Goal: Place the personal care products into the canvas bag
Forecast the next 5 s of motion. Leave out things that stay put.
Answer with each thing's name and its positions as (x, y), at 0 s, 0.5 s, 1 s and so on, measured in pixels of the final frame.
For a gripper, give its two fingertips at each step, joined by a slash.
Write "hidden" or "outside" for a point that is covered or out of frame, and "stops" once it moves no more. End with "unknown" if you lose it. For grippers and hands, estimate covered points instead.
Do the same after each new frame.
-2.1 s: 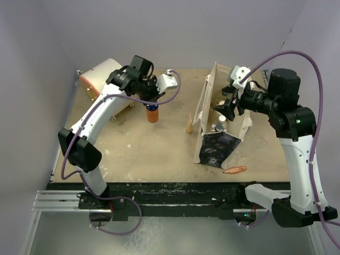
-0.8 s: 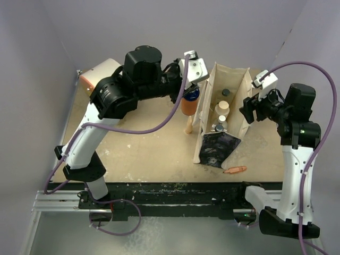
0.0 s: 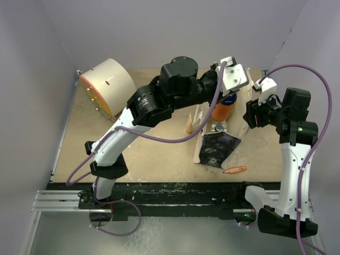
orange bottle with blue cap: (224, 107) (231, 113) (236, 120) (238, 127) (237, 132) (235, 136) (234, 138) hidden hidden hidden hidden
robot's left gripper: (237, 82)/(239, 87) (247, 91)/(249, 95) (251, 98)/(253, 102) (252, 106)/(254, 109) (250, 112)/(251, 115) (248, 122)/(249, 126) (243, 128)/(244, 131) (242, 131)/(243, 134) (242, 134)/(242, 137) stops
robot's right gripper: (244, 116)/(255, 110) (249, 114)/(250, 114) (250, 114)/(250, 114) (250, 114)/(250, 114) (249, 114)/(250, 114) (249, 114)/(249, 114) (248, 113)/(249, 113) (248, 113)/(248, 113) stops

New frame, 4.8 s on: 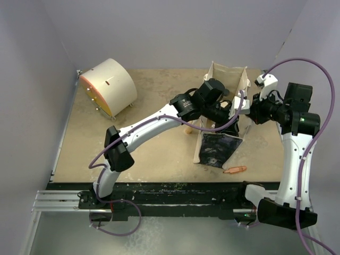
robot's left gripper: (239, 133)/(239, 136) (240, 137)/(239, 139) (235, 141)/(234, 144) (233, 145)/(232, 148) (234, 148)/(233, 151) (234, 148)/(233, 151) (235, 149)/(234, 152) (234, 150)/(233, 153) (234, 149)/(233, 152) (234, 147)/(232, 154) (235, 145)/(232, 154)

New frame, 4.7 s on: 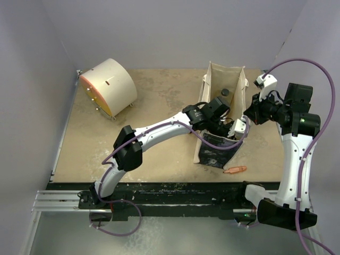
robot's left gripper: (234, 147)/(232, 154) (234, 144)/(232, 153) (234, 142)/(232, 153) (234, 139)/(231, 154) (235, 133)/(232, 150) (235, 125)/(232, 144) (230, 110)/(227, 131) (213, 87)/(215, 110) (158, 63)/(173, 81) (126, 61)/(146, 74) (105, 69)/(127, 79)
robot's right gripper: (245, 112)/(245, 112) (245, 112)/(245, 112) (245, 112)/(245, 112) (245, 112)/(245, 112) (245, 112)/(245, 112) (245, 111)/(245, 111) (245, 111)/(246, 110) (244, 109)/(247, 107) (242, 101)/(254, 94) (251, 79)/(273, 71) (254, 78)/(278, 71)

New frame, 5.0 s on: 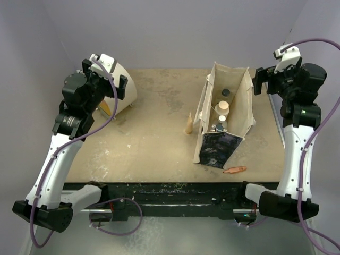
robot's left gripper: (104, 69)/(126, 79) (90, 82)/(113, 89) (89, 88)/(112, 95) stops
robot's right gripper: (254, 78)/(278, 71) (254, 86)/(280, 80) (256, 91)/(283, 85) (263, 93)/(292, 89) stops

